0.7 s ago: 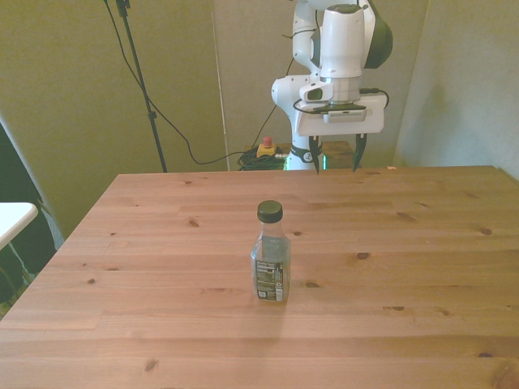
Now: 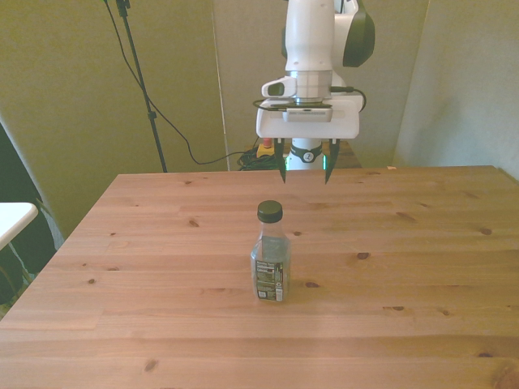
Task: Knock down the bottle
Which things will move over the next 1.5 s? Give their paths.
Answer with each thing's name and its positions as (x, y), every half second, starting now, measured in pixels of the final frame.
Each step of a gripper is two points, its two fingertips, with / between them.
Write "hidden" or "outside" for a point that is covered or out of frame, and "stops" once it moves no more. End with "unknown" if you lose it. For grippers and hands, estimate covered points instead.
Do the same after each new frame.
gripper: (287, 178)/(324, 179) (275, 193)/(314, 197) (277, 208)/(307, 213) (278, 213)/(289, 216)

